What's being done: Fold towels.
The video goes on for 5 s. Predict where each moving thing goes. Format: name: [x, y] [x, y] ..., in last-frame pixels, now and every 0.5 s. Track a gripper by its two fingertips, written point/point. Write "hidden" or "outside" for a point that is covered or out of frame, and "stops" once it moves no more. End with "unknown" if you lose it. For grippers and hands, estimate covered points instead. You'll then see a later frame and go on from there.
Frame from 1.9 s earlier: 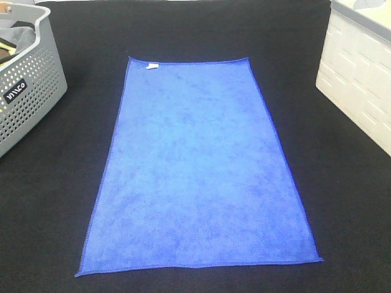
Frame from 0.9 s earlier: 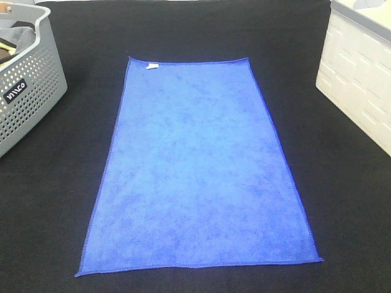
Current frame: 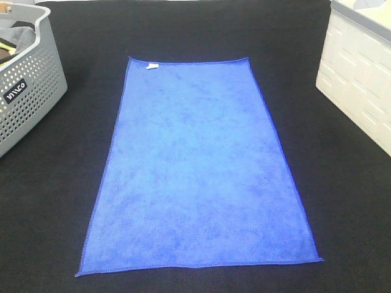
left gripper: outside outside outside outside outside outside [9, 195]/[0, 214] [42, 204]/[14, 222] [71, 215]/[42, 231] [105, 219]/[80, 235] [128, 217]/[109, 229]
right gripper: outside outside outside outside outside outside [346, 216]/[390, 235] [322, 209]/[373, 227] [302, 208]/[351, 227] [285, 213]/[324, 232] [266, 216]/[301, 230]

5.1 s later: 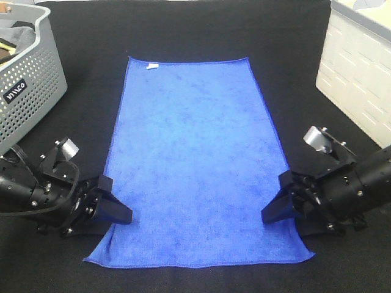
blue towel: [195, 172] [196, 173] [191, 188] [186, 184] [183, 149] [185, 125] [184, 114] stops
left gripper: [131, 216]/[113, 228] [117, 226]/[114, 231] [92, 254]/[88, 258] [82, 245]/[78, 250] [94, 171]/[90, 176] [113, 103]/[110, 107] [120, 76]/[117, 79] [120, 73]/[116, 76] [127, 77]/[105, 80] [121, 95]/[90, 100] [114, 111]/[83, 119]
right gripper: [263, 217]/[298, 230] [280, 225]/[288, 230] [293, 247]/[299, 251] [294, 234]/[299, 238] [274, 154]/[278, 157] [256, 94]/[260, 97] [247, 70]/[251, 73] [243, 71]/[247, 74] [234, 75]/[253, 80] [232, 83]/[260, 92] [245, 90]/[273, 102]

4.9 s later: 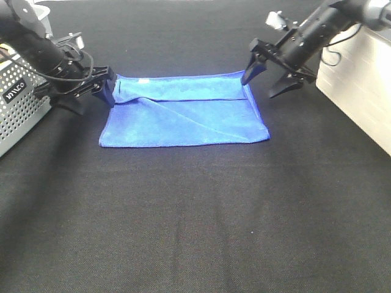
blue towel: [183, 112] [183, 112] [183, 112] [184, 112] [184, 112] [179, 120] [174, 138] [174, 135] [175, 127] stops
left gripper: [112, 105]/[82, 113] [119, 127]/[88, 136] [125, 126]/[95, 135] [128, 126]/[106, 132] [123, 135]/[113, 133] [108, 144]/[103, 143] [89, 162]/[84, 160] [88, 147]/[83, 145] [97, 127]/[89, 125] [106, 125]/[90, 124] [112, 127]/[90, 125]
right gripper: [243, 84]/[270, 96] [252, 106]/[281, 118] [245, 114]/[275, 126] [240, 121]/[266, 128] [244, 124]/[258, 122] [253, 127]/[261, 124] [266, 149]/[273, 147] [266, 133]/[273, 132] [257, 115]/[265, 114] [247, 120]/[263, 120] [241, 117]/[268, 124]

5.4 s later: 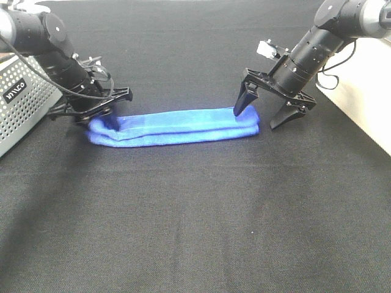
blue towel: [174, 127] [146, 122] [149, 119] [170, 120] [179, 120] [179, 120] [181, 122] stops
left gripper: [117, 128]/[90, 126] [89, 107]/[82, 104] [122, 93]/[117, 90] [184, 91]/[166, 97] [198, 74]/[169, 88] [153, 41]/[124, 56] [138, 42]/[109, 55] [132, 54]/[102, 64] [109, 41]/[74, 46] [87, 23]/[49, 24] outside
right gripper: [236, 115]/[272, 128] [236, 116]/[272, 129] [238, 102]/[275, 116] [243, 96]/[283, 108] [240, 89]/[280, 102] [198, 64]/[231, 89] [168, 80]/[197, 107] [179, 98]/[209, 124] [204, 93]/[239, 112] [240, 74]/[283, 84] [298, 84]/[342, 90]

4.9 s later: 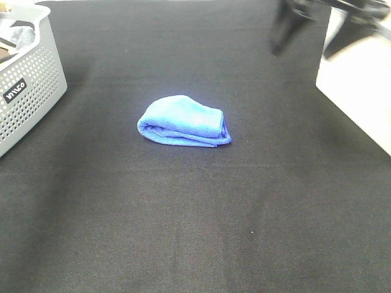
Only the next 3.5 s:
right gripper: [276, 53]/[326, 56] [360, 169]/[386, 181] outside outside outside outside outside outside

